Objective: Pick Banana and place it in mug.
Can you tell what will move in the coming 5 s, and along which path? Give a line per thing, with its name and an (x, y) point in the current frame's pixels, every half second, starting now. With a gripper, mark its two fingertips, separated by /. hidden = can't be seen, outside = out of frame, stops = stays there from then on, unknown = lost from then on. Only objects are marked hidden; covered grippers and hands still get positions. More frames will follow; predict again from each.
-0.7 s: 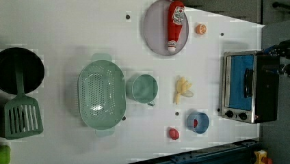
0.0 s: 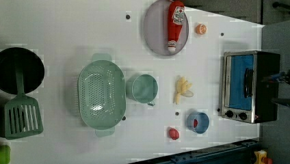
peeled toy banana: (183, 89) (183, 89) (183, 89) (184, 88) (186, 85) (193, 81) (217, 73) (232, 70) (204, 82) (163, 96) (157, 92)
robot gripper: (261, 81)/(271, 100) (221, 76)/(234, 88) (198, 82)/(205, 88) (186, 86)/(190, 87) (184, 85)/(188, 86) (187, 83)/(191, 83) (209, 75)/(213, 76) (223, 73)/(227, 74) (195, 84)/(198, 86) (155, 99)/(159, 100) (150, 93)/(154, 95)

